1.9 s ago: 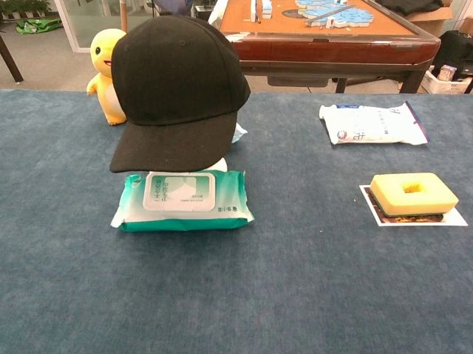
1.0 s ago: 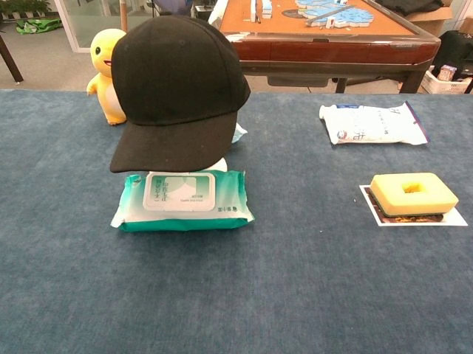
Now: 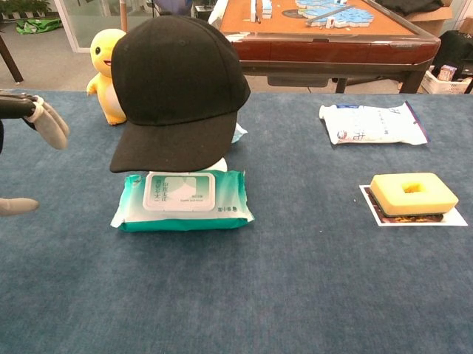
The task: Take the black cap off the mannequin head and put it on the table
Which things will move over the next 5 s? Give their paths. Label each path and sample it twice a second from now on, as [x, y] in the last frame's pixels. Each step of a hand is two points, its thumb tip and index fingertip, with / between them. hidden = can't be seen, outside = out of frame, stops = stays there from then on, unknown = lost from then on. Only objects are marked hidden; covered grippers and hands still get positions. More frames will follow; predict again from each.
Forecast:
black baseball cap: [178, 94] [178, 94] [178, 94] [178, 94] [179, 95] [179, 95] [179, 91] [178, 84] [176, 80] [175, 77] [174, 73]
five-fingered robot hand: [38, 204]/[63, 147] [83, 201]/[106, 146] [119, 196]/[137, 144] [143, 193]/[155, 146] [156, 191]/[165, 148] [161, 185]/[167, 144] [163, 176]/[162, 135] [157, 157]/[149, 120] [147, 147]/[136, 113] [141, 139]/[137, 115] [137, 128]/[136, 118]

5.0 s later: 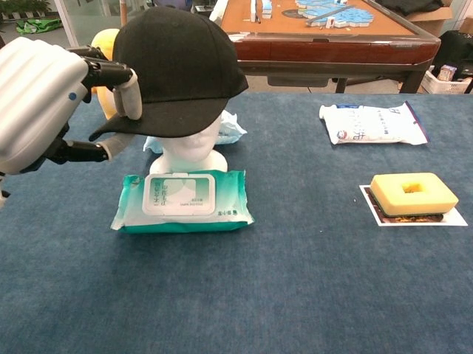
black baseball cap: [174, 73] [174, 65] [174, 56] [171, 48] [171, 44] [173, 41] [172, 38] [169, 30] [155, 13] [120, 4] [67, 0]
five-fingered robot hand: [137, 128]/[136, 118] [140, 114]/[135, 106] [143, 99]/[137, 93] [140, 78]/[133, 69] [142, 60]/[137, 49] [146, 45]/[142, 32] [147, 29]/[141, 15] [147, 14]/[140, 2] [133, 0]/[126, 0] outside outside

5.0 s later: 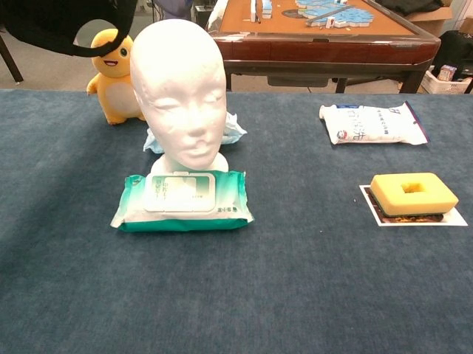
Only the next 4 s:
black baseball cap: [67, 0] [33, 11] [26, 52] [26, 89] [19, 112] [14, 144] [21, 183] stops
five-fingered robot hand: outside outside outside outside [0, 122]/[1, 81] [0, 165]/[7, 114] [0, 214]/[9, 158] outside outside

